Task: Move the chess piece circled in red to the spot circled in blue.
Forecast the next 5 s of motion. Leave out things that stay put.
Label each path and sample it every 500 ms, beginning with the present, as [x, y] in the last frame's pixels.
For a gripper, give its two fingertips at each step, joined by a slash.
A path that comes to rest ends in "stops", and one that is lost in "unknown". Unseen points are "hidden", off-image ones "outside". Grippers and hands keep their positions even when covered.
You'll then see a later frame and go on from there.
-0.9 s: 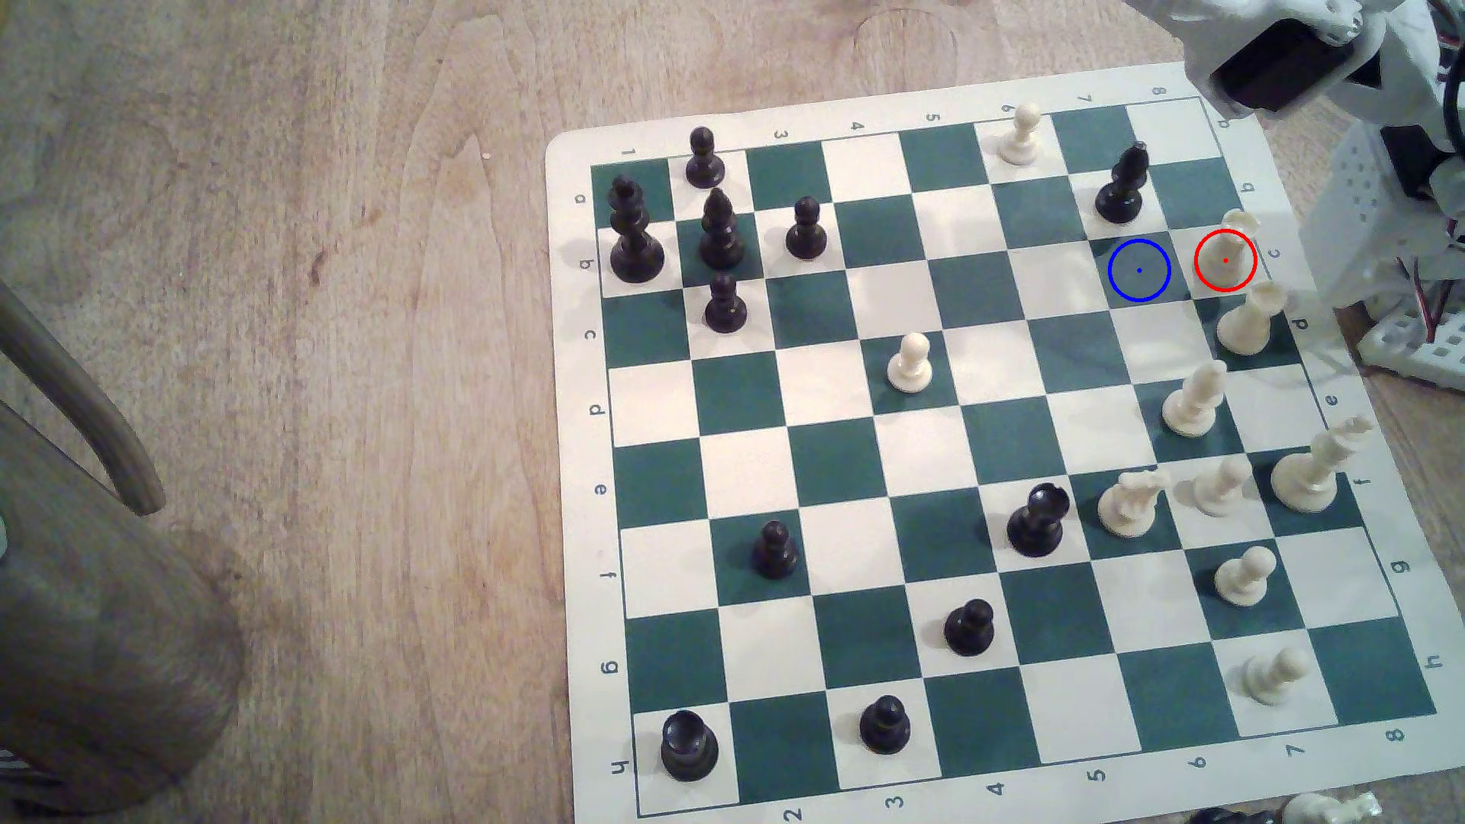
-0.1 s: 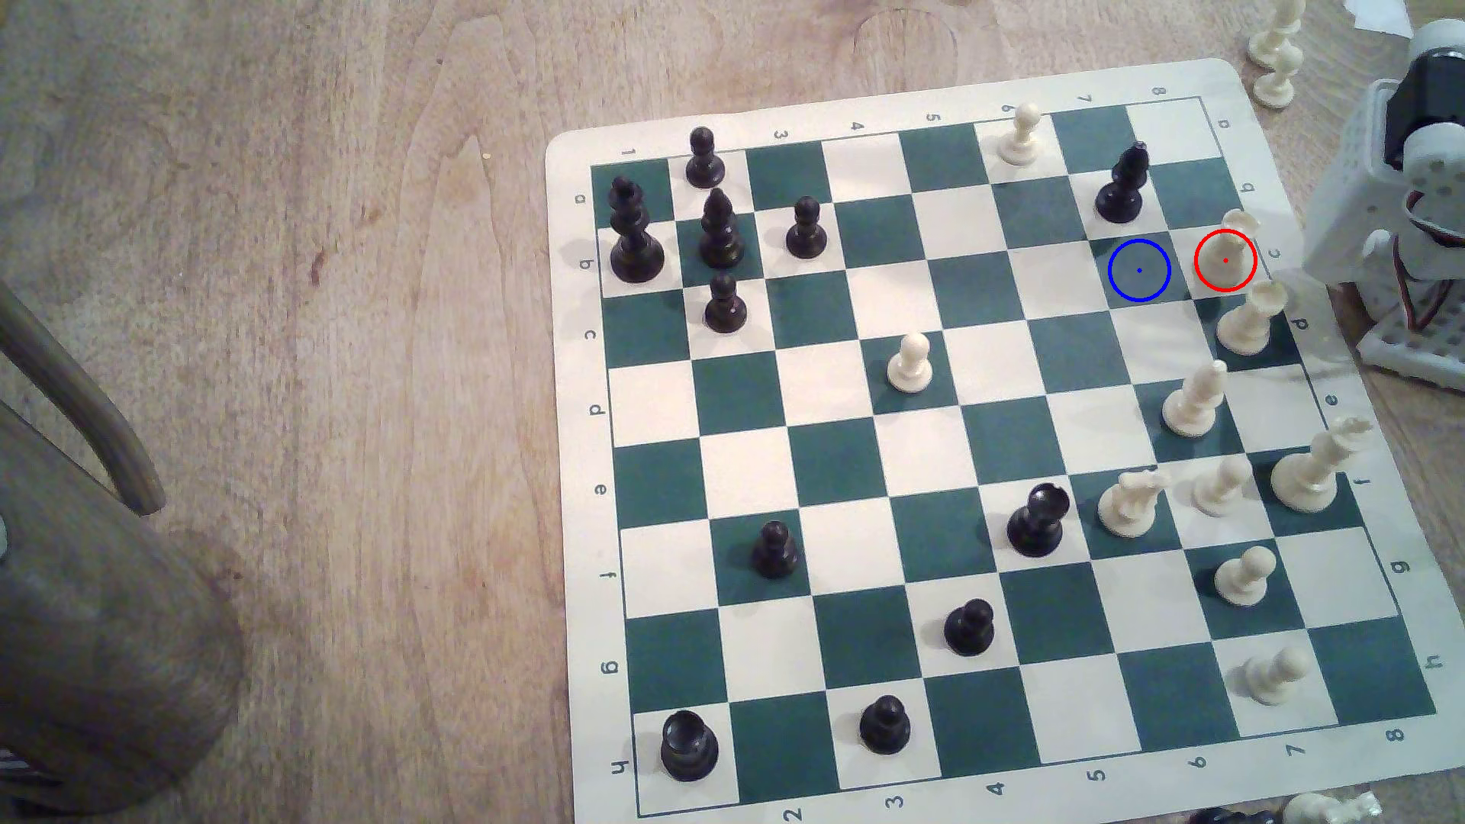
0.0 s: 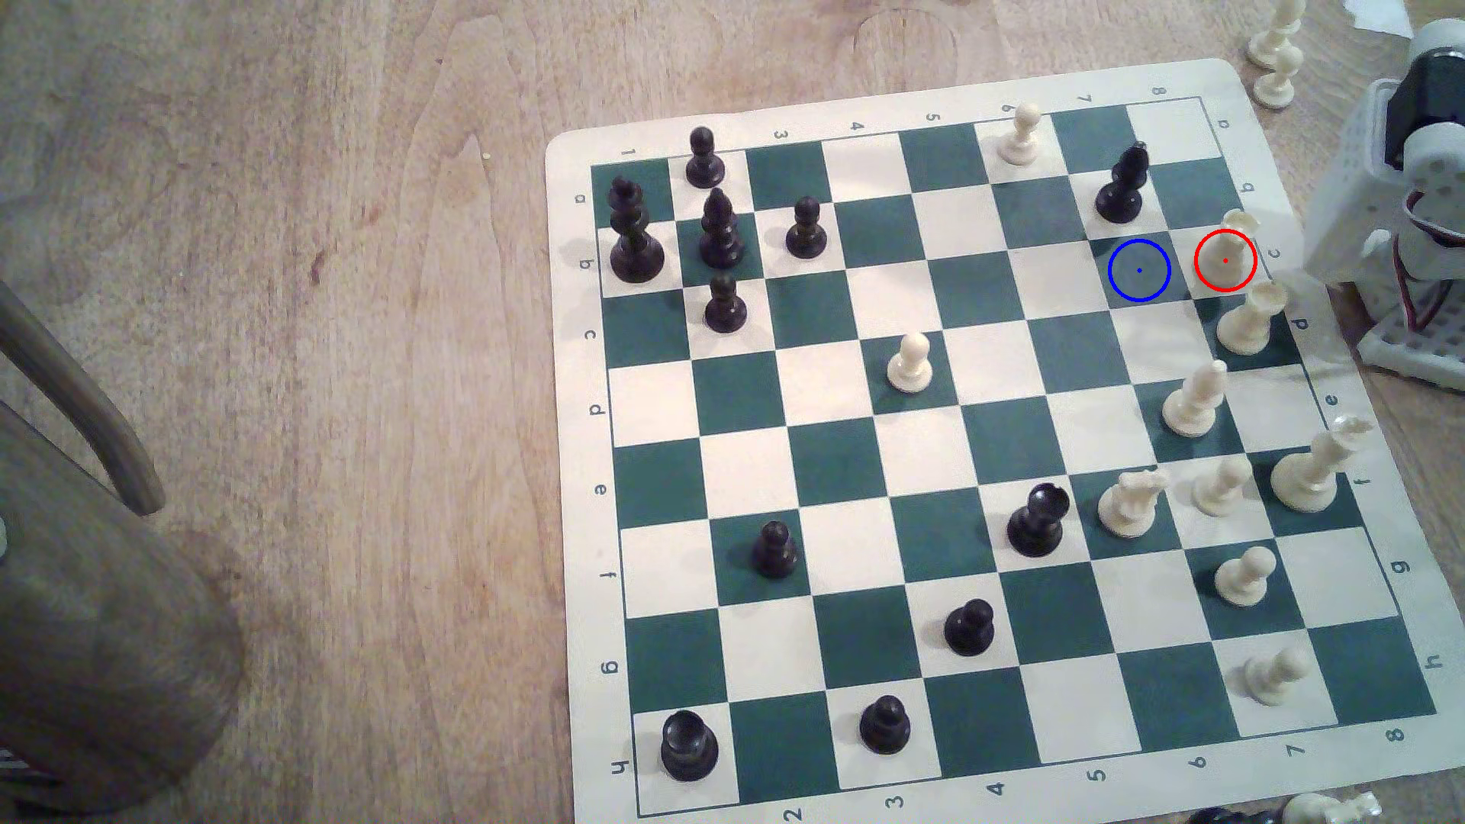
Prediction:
gripper: outside outside [1248, 91]/[1249, 81] [1248, 187]/[1249, 155] [1266, 209]/[1269, 156] [1288, 226]/[1290, 184] [1260, 237]/[1263, 192] [1254, 243]/[1257, 199] [1237, 240]/[1242, 196] stops

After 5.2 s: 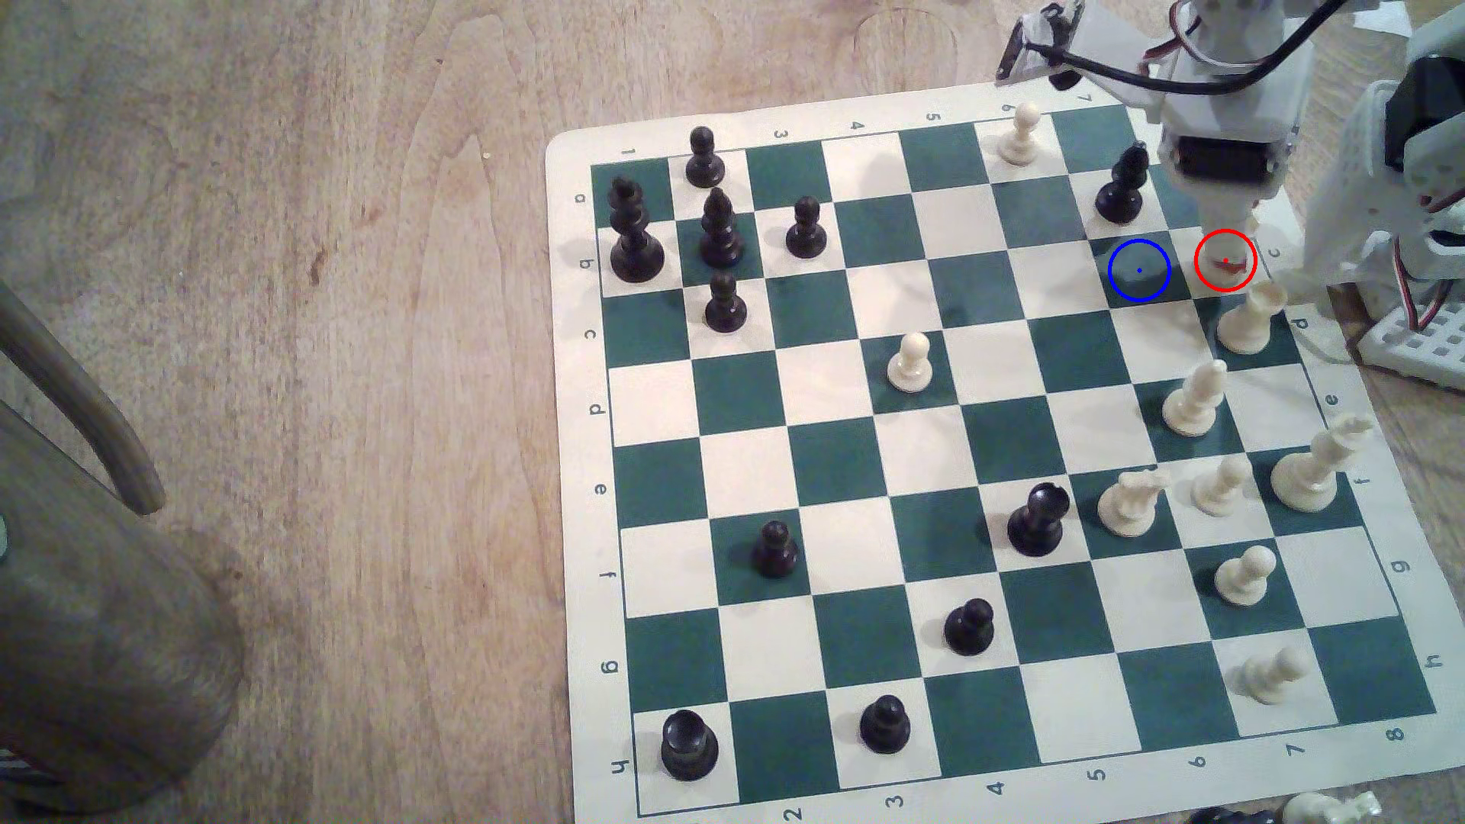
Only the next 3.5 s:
white rook: [1229, 247] [1227, 244] [1212, 230] [1180, 216] [1156, 240] [1148, 250] stops
gripper: [1232, 245]/[1237, 209] [1236, 246]/[1238, 229] [1235, 226]/[1238, 210] [1194, 213]/[1196, 196] [1179, 244]/[1179, 227] [1167, 260]/[1167, 242] [1158, 264]/[1158, 246] [1146, 267]/[1147, 245]

